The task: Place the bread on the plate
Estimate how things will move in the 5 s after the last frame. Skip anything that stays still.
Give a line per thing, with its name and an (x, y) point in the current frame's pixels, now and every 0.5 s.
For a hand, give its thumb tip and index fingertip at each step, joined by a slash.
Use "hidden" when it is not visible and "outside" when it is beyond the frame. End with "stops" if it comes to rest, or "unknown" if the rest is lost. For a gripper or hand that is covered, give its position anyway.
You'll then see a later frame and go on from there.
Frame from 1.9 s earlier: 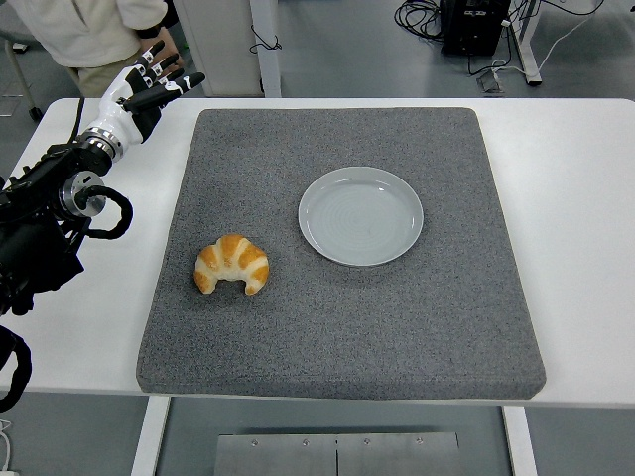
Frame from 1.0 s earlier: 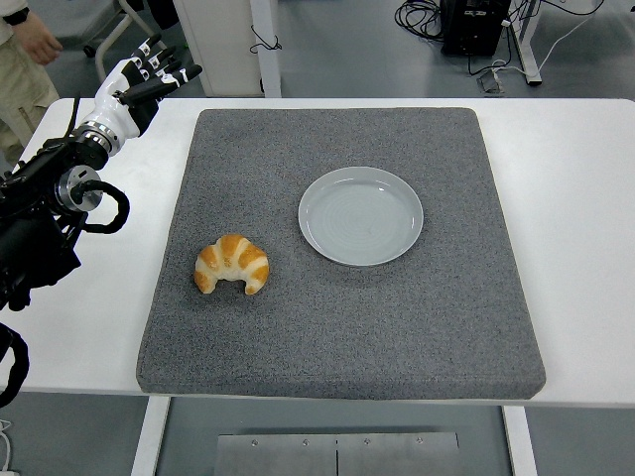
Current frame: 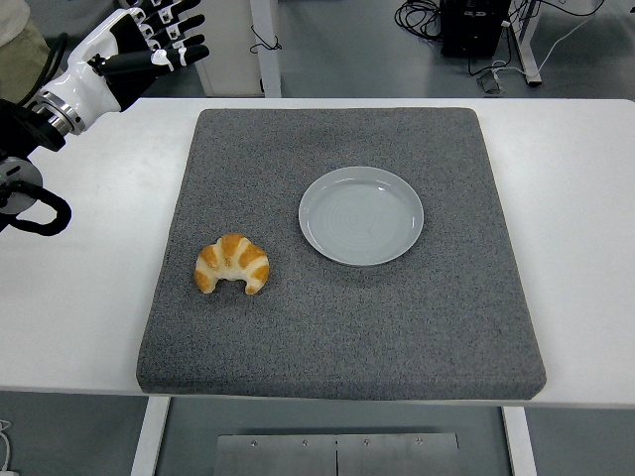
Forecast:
croissant: (231, 263) (231, 263) (231, 263) (231, 263) (232, 263) (232, 263) (232, 264) (233, 263) (232, 258) (218, 201) (207, 107)
black and white robot hand: (207, 51)/(179, 0) (202, 136)/(208, 37) (194, 211)/(229, 104) (200, 264)/(247, 172) (217, 287)/(267, 203) (223, 285)/(270, 204) (227, 284)/(271, 205) (232, 282)/(270, 210) (244, 276)/(268, 237) (228, 219)/(253, 184) (216, 129)/(248, 91)

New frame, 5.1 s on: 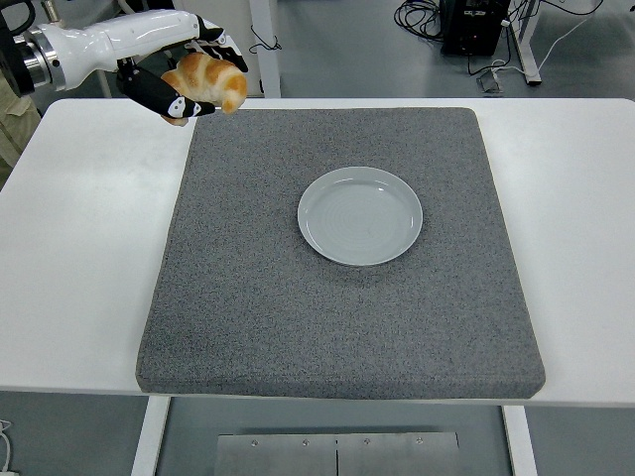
croissant: (204, 85) (230, 70) (289, 91) (345, 128) (376, 184) (371, 210) (358, 212) stops
black and white robot hand: (214, 108)/(247, 69) (239, 93)/(273, 55) (296, 115)/(332, 82) (351, 151)/(387, 125) (381, 201)/(415, 182) (375, 228)/(408, 208) (364, 229)/(394, 208) (357, 229)/(387, 209) (356, 231)/(385, 210) (354, 238)/(412, 173) (375, 186)/(439, 102)
human hand: outside (57, 71)/(48, 81) outside (26, 41)/(19, 53) (19, 34)/(12, 48) (28, 12)/(19, 26) (63, 45)/(66, 55) (83, 24)/(75, 38) outside outside outside

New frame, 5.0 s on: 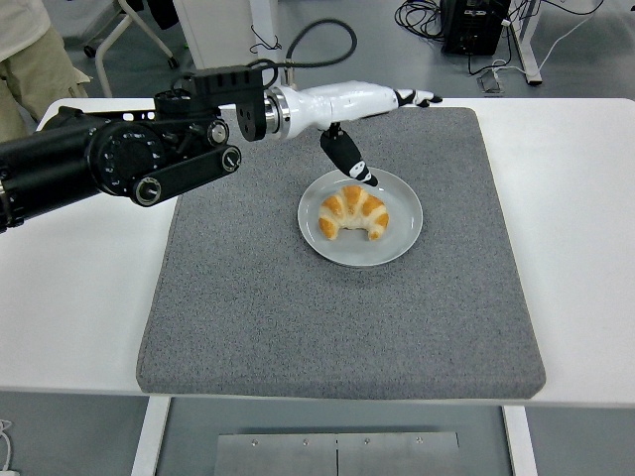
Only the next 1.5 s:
black and white robot hand: (376, 183)/(440, 99) (342, 72)/(347, 0) (278, 45)/(243, 0) (247, 51)/(204, 2)

